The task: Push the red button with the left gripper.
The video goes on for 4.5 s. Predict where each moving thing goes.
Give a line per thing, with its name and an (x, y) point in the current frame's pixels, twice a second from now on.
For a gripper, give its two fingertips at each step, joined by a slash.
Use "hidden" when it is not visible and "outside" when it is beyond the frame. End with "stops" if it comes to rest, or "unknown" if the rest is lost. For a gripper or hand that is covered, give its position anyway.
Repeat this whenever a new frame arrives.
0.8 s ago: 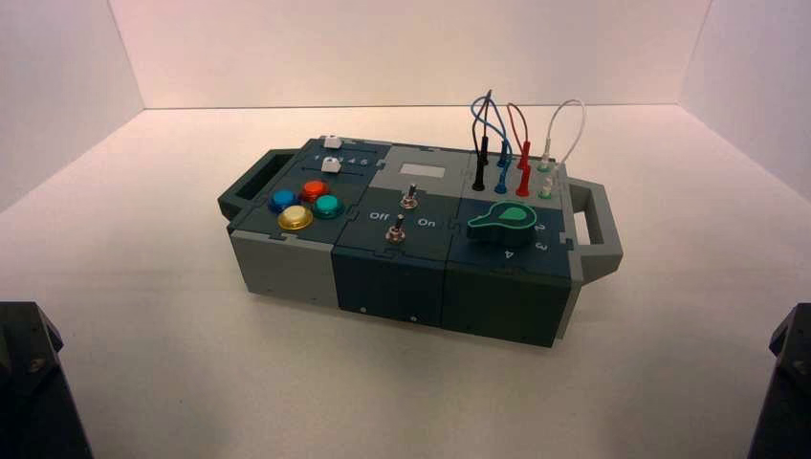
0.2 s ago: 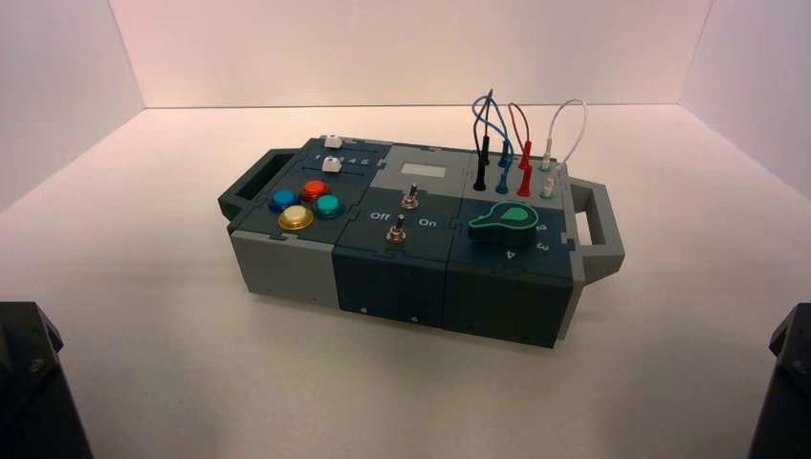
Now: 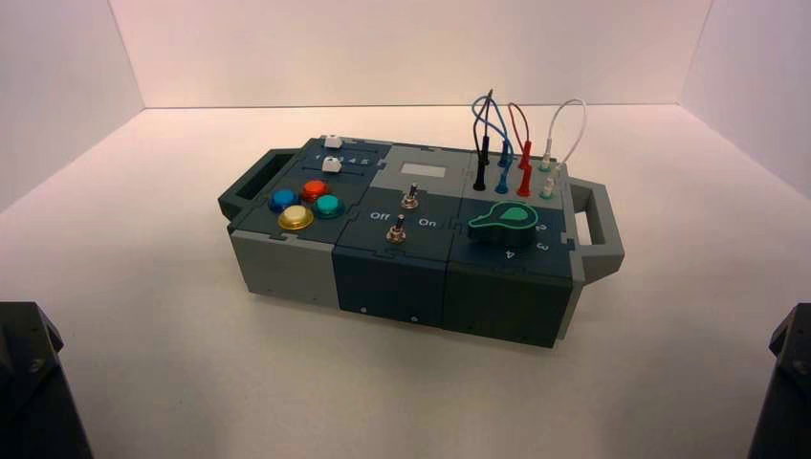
left gripper: outside outside (236, 13)/(241, 11) (257, 65)/(262, 63) (278, 117)/(284, 114) (289, 137)/(295, 135) (301, 158)/(307, 156) (307, 171)/(314, 169) (313, 183)/(319, 180) (310, 127)/(317, 124)
right gripper: outside outside (540, 6)/(545, 9) (495, 41)/(501, 46) (450, 76)/(457, 82) (441, 82)/(449, 89) (431, 89)/(440, 96) (430, 86)/(438, 94) (430, 81)/(438, 89) (444, 71)/(452, 79)

